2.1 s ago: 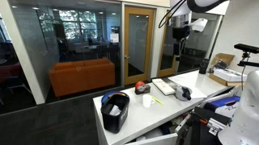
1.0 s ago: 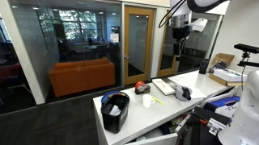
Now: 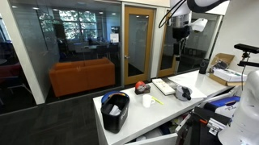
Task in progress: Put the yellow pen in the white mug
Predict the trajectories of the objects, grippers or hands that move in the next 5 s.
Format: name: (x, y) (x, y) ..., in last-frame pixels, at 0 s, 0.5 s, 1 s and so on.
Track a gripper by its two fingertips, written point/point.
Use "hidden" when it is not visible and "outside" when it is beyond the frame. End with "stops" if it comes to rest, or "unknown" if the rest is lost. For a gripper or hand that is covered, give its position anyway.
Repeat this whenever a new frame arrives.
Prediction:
gripper: (182, 54)/(178, 60) (182, 54)/(178, 60) (182, 54)/(178, 60) (182, 54)/(178, 60) (182, 54)/(178, 60) (182, 54)/(178, 60) (182, 54)/(178, 60) (182, 54)/(178, 60) (180, 56)/(176, 62) (173, 62)/(168, 68) (170, 70)/(165, 75)

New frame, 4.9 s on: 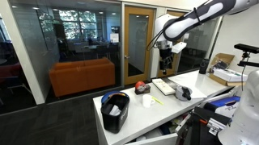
gripper: (170, 68)/(165, 74) (169, 73)/(163, 78) (167, 79)/(161, 83) (168, 82)/(161, 86) (167, 81)/(161, 86) (167, 81)/(161, 86) (167, 82)/(161, 86) (163, 87)/(156, 90) (163, 89)/(156, 92) (162, 92)/(156, 95) (162, 96)/(156, 100)

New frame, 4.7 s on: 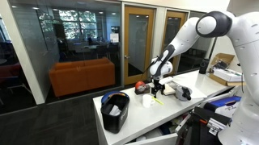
yellow pen: (157, 101) (157, 101) (157, 101) (157, 101) (157, 98) (157, 91) (153, 86) (151, 85) (150, 85) (149, 86) (147, 88)
gripper: (162, 94)/(156, 98) (162, 98)/(156, 101) (160, 100)/(156, 102) (158, 101)/(157, 101) (158, 99)/(158, 99) (158, 92)/(158, 93) (154, 86)/(153, 86) (152, 85)/(150, 86) (151, 86)/(149, 86) (150, 88)/(149, 88) (147, 89)/(146, 89)

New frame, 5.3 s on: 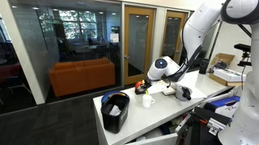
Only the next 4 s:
yellow pen: (145, 88) (145, 90) (146, 91) (147, 94) (147, 98) stops
gripper: (146, 90)/(145, 90) (146, 91)/(145, 92) (147, 92)/(146, 92) (147, 95)/(146, 96) (151, 97)/(146, 99) (151, 91)/(146, 93) (152, 90)/(152, 91) (168, 102)/(167, 103) (179, 111)/(175, 116)

